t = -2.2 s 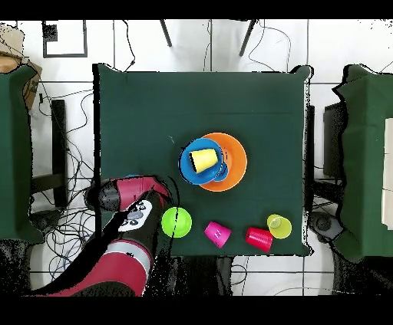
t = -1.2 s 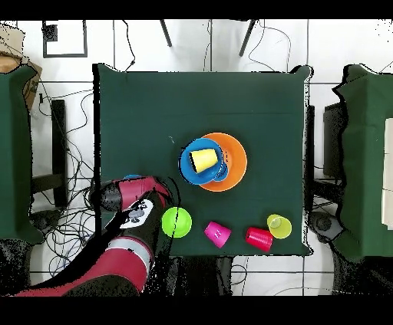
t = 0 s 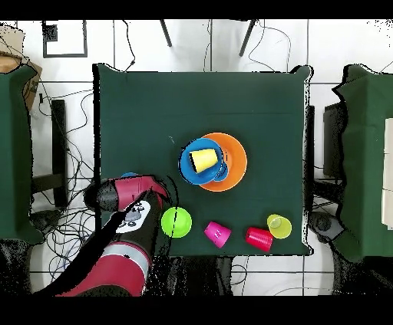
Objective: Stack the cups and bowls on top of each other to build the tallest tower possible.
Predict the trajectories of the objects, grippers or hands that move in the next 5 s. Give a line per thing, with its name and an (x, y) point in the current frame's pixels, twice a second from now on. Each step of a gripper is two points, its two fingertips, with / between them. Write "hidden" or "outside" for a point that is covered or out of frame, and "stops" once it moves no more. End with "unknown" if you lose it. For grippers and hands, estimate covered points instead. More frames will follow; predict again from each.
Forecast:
translucent blue cup: (131, 187) (131, 186) (132, 177) (132, 174) (133, 176) (133, 176) (125, 180) (121, 183) (121, 179) (124, 168) (123, 162)
gripper: (149, 184)/(150, 184) (149, 182)/(149, 182) (147, 177)/(147, 177) (149, 174)/(149, 174) (152, 177)/(152, 177) (150, 177)/(150, 177) (142, 179)/(142, 179) (137, 183)/(137, 183) (138, 179)/(138, 179) (143, 166)/(143, 166) (142, 162)/(142, 162)

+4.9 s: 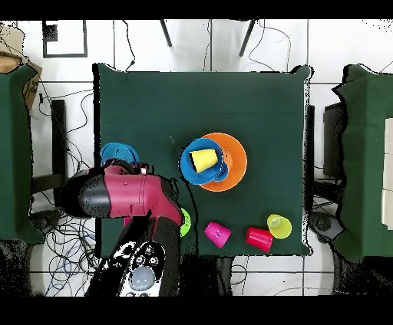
translucent blue cup: (122, 162) (126, 164) (130, 164) (131, 164) (133, 165) (134, 168) (138, 172) (140, 176) (140, 177) (139, 174) (140, 168)
gripper: (141, 161)/(141, 161) (148, 164)/(148, 164) (153, 165)/(153, 165) (154, 163)/(154, 163) (156, 165)/(156, 165) (156, 168)/(156, 168) (158, 172)/(158, 172) (159, 176)/(159, 176) (160, 177)/(160, 177) (158, 173)/(158, 173) (160, 168)/(160, 168)

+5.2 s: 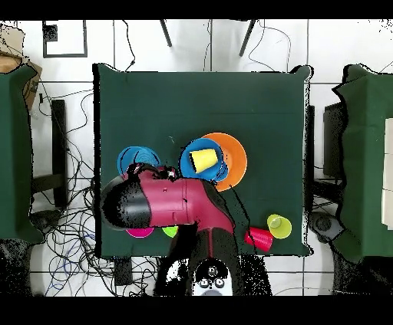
translucent blue cup: (141, 166) (149, 161) (151, 157) (151, 157) (155, 157) (159, 158) (159, 159) (161, 163) (164, 166) (169, 167) (178, 166)
gripper: (164, 165)/(164, 165) (174, 162)/(174, 162) (176, 157)/(176, 157) (174, 156)/(174, 156) (180, 157)/(180, 157) (185, 157)/(185, 157) (182, 158)/(182, 158) (184, 163)/(184, 163) (189, 165)/(189, 165) (192, 165)/(192, 165) (202, 164)/(202, 164)

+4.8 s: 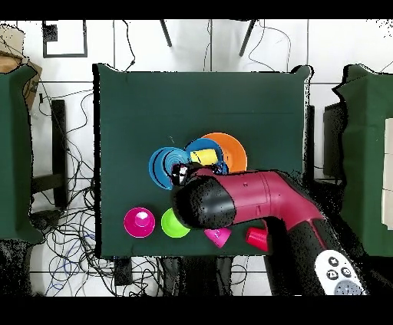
translucent blue cup: (173, 166) (184, 166) (193, 166) (195, 167) (193, 168) (193, 171) (191, 173) (189, 175) (187, 174) (187, 167) (185, 162)
gripper: (195, 165)/(195, 165) (208, 164)/(208, 164) (218, 164)/(218, 164) (219, 165)/(219, 165) (216, 165)/(216, 165) (215, 167)/(215, 167) (214, 170)/(214, 170) (211, 173)/(211, 173) (209, 171)/(209, 171) (209, 165)/(209, 165) (208, 160)/(208, 160)

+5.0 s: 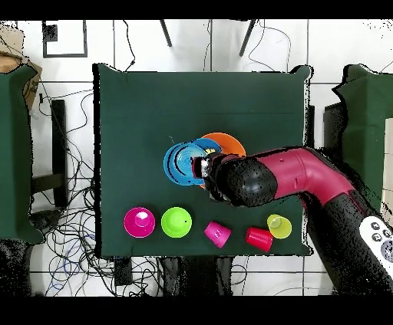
translucent blue cup: (185, 162) (187, 158) (189, 154) (190, 152) (190, 152) (189, 153) (188, 153) (187, 154) stops
gripper: (208, 160)/(208, 160) (209, 154)/(209, 154) (210, 150)/(210, 150) (211, 148)/(211, 148) (211, 149)/(211, 149) (209, 149)/(209, 149) (208, 149)/(208, 149) (207, 150)/(207, 150) stops

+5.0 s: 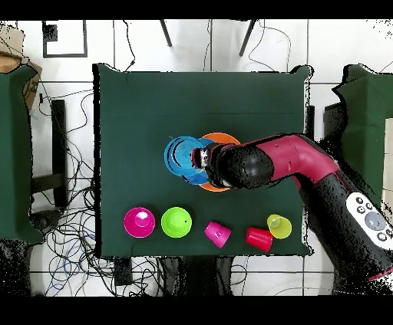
translucent blue cup: (185, 156) (193, 157) (200, 157) (204, 156) (203, 158) (202, 159) (203, 159) (203, 159) (202, 160) stops
gripper: (205, 152)/(205, 152) (212, 154)/(212, 154) (221, 153)/(221, 153) (226, 152)/(226, 152) (224, 154)/(224, 154) (223, 156)/(223, 156) (223, 155)/(223, 155) (224, 156)/(224, 156) (222, 157)/(222, 157) (217, 158)/(217, 158) (217, 158)/(217, 158)

